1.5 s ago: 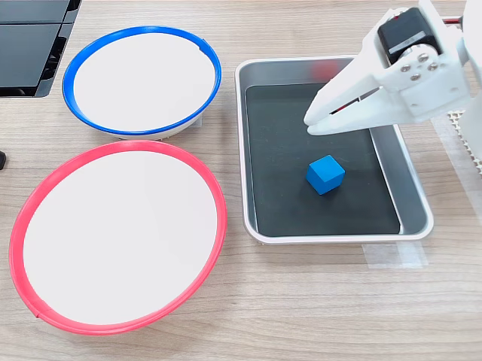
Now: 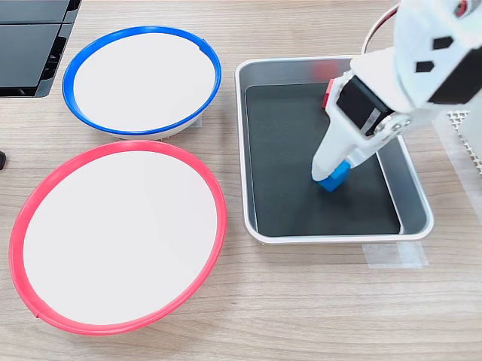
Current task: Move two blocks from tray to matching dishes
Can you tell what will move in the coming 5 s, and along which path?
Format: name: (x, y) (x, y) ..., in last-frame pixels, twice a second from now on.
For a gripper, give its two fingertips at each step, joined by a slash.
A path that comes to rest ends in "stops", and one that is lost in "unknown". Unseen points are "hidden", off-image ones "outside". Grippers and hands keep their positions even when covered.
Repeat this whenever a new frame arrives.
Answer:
blue cube: (331, 172) (275, 113) (177, 50) (133, 92) (124, 100) stops
red cube: (337, 96) hidden (337, 96) (337, 96) (337, 96) (337, 96) (339, 96) (264, 143) (136, 223) (120, 232) (108, 239)
gripper: (344, 168)/(326, 174) (296, 122)/(294, 122) (186, 75)/(170, 70) (281, 70)/(280, 70) (333, 96)/(323, 95) (357, 92)/(332, 87) (347, 94)/(324, 89) (313, 100)/(310, 99) (156, 220)/(149, 221) (185, 114)/(184, 113) (288, 120)/(288, 120)

